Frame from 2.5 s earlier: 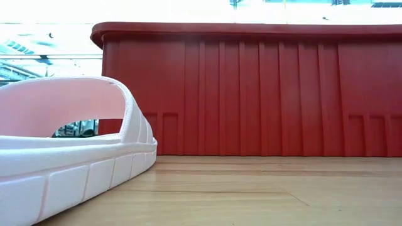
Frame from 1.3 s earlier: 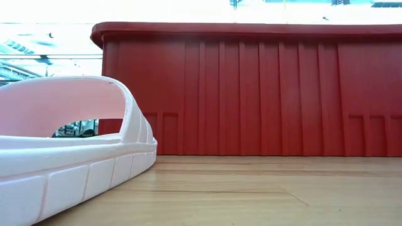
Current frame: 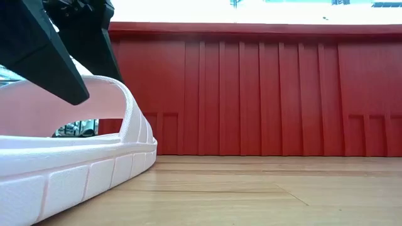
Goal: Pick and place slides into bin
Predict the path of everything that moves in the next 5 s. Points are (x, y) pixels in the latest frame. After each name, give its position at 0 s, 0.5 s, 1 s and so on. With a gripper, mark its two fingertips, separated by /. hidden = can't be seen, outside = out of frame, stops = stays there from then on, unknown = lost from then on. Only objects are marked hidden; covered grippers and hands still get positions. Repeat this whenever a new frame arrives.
pink slide sandal: (64, 144) (64, 144) (63, 144) (71, 125) (83, 82) (97, 36) (113, 13) hidden hidden (158, 1) (165, 11)
left gripper: (82, 100)/(122, 92) (100, 131)/(128, 112) (103, 135)/(121, 119) (105, 119)/(114, 110) outside outside outside outside outside outside outside

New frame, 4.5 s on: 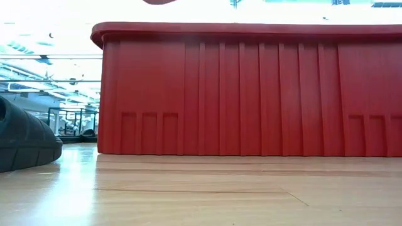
pink slide sandal: (158, 1) (165, 11) (175, 19) hidden hidden hidden hidden hidden hidden hidden hidden
left gripper: outside outside (171, 33)/(176, 31) (179, 70)/(183, 67) (184, 90)/(188, 87) (186, 97)/(190, 94) (187, 105)/(192, 102) (188, 111)/(193, 108) (188, 112)/(193, 109) (188, 112)/(195, 108) (187, 113)/(197, 105)
right gripper: outside (242, 4)/(244, 9) (245, 23)/(247, 27) (239, 40)/(241, 43) (239, 43)/(241, 47) stops

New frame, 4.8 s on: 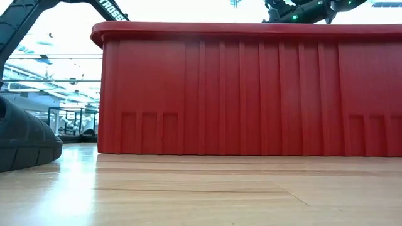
left gripper: (187, 113)/(196, 107) (186, 113)/(200, 104) (186, 102)/(201, 91) (184, 89)/(199, 78) (173, 68)/(188, 57) (165, 38)/(175, 30) (158, 8)/(161, 1) outside outside outside outside
right gripper: (239, 44)/(241, 48) (239, 44)/(241, 48) (239, 44)/(241, 48) (242, 45)/(244, 49) (244, 43)/(247, 47) (246, 27)/(246, 33) (247, 8)/(245, 17) outside outside outside outside

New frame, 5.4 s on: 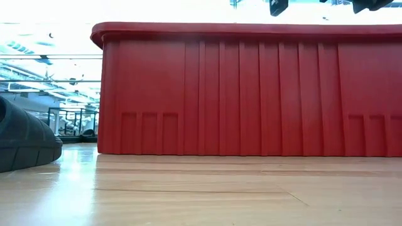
black slide sandal: (22, 138) (23, 138) (25, 137) (26, 137) (27, 137) (29, 137) (30, 136) (30, 135) (32, 117) (35, 71) (47, 32)
left gripper: outside outside outside outside outside (0, 109)/(19, 92) (3, 110)/(19, 96) (7, 110)/(19, 100) (11, 88)/(20, 79) (18, 30)/(25, 23) outside

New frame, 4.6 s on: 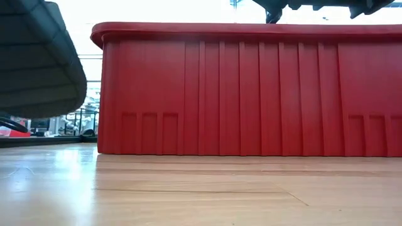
black slide sandal: (35, 62) (50, 25) (97, 7) (134, 8) (151, 16) (154, 26) hidden hidden hidden hidden hidden
left gripper: (19, 19)/(26, 11) outside outside outside outside (152, 39)/(157, 34) (153, 69)/(158, 64) (148, 87)/(153, 82) (150, 87)/(155, 82) (156, 82)/(161, 77) (162, 92)/(167, 87)
right gripper: outside outside outside outside (247, 12)/(249, 18) (243, 30)/(245, 35) (245, 33)/(247, 38) (246, 35)/(248, 40) (250, 42)/(252, 47) (251, 45)/(253, 50) (251, 45)/(253, 50)

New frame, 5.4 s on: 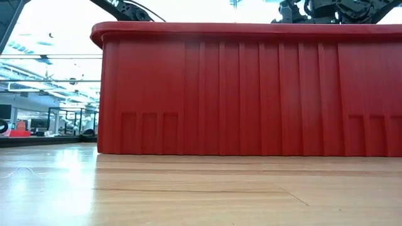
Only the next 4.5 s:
left gripper: (167, 99)/(172, 94) (170, 108)/(175, 103) (168, 108)/(175, 103) (162, 109)/(176, 102) (159, 96)/(175, 89) (157, 83)/(174, 76) (152, 65)/(171, 57) (140, 38)/(150, 30) (128, 17)/(124, 7) outside
right gripper: (251, 45)/(253, 50) (251, 46)/(253, 51) (251, 46)/(253, 51) (251, 46)/(253, 51) (251, 46)/(253, 51) (251, 46)/(253, 51) (251, 45)/(253, 50) (249, 27)/(248, 34) (247, 5)/(243, 14) outside

